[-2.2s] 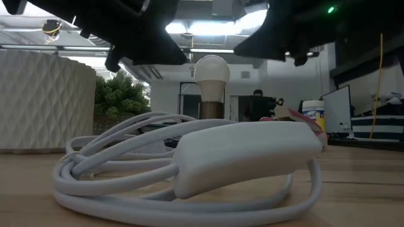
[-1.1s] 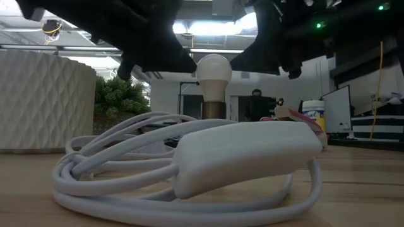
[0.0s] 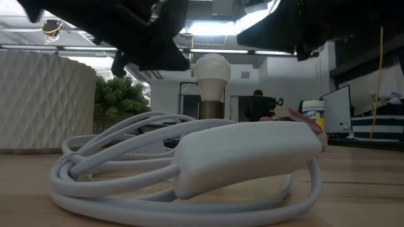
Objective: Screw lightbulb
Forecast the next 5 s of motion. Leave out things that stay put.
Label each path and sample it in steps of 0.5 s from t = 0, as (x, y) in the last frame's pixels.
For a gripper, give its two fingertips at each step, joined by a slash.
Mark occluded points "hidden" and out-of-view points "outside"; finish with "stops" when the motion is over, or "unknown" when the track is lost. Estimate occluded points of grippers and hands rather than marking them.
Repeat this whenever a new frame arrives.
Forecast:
white light bulb: (212, 78) (210, 79) (210, 79) (210, 79) (211, 79) (211, 78) (208, 79) (208, 79) (206, 79) (243, 99) (280, 119)
robot's left gripper: (187, 68)/(188, 67) (195, 76)/(197, 75) (195, 70)/(197, 68) (188, 63)/(189, 62) (188, 70)/(190, 70) (194, 76)/(195, 75) (193, 68)/(195, 67) (178, 60)/(180, 59) (193, 76)/(195, 75) (193, 69)/(194, 68) (189, 66)/(190, 65)
robot's right gripper: (239, 40)/(240, 40) (225, 65)/(225, 65) (226, 72)/(227, 72) (232, 51)/(232, 51) (230, 58)/(230, 58) (224, 71)/(225, 72) (224, 78)/(225, 78) (230, 50)/(230, 50) (222, 67)/(223, 68) (225, 75)/(226, 75) (225, 77)/(226, 77)

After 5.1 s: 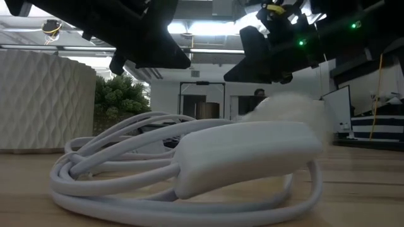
white light bulb: (287, 123) (360, 141) stops
robot's left gripper: (189, 66)/(190, 65) (189, 66)/(190, 65) outside outside outside (129, 33)/(129, 32) (119, 66)/(119, 65) (118, 67)/(118, 66) (118, 69)/(118, 68) (115, 78)/(115, 78) (109, 91)/(109, 91)
robot's right gripper: (225, 77)/(226, 77) (240, 24)/(241, 25) outside outside outside outside outside outside (341, 17)/(340, 19) (343, 52)/(341, 53) (348, 69)/(347, 70)

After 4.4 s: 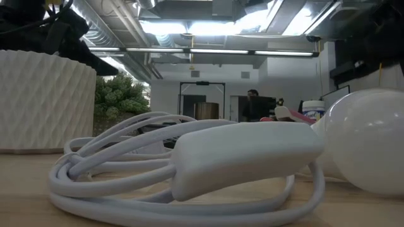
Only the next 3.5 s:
robot's left gripper: (116, 75)/(116, 75) (110, 90)/(110, 90) (108, 87)/(108, 86) (106, 72)/(106, 71) (106, 57)/(106, 56) stops
robot's right gripper: (343, 47)/(342, 48) (348, 69)/(347, 70) (348, 69)/(347, 70) (348, 69)/(347, 69) (344, 70)/(343, 70) (329, 76)/(329, 77) stops

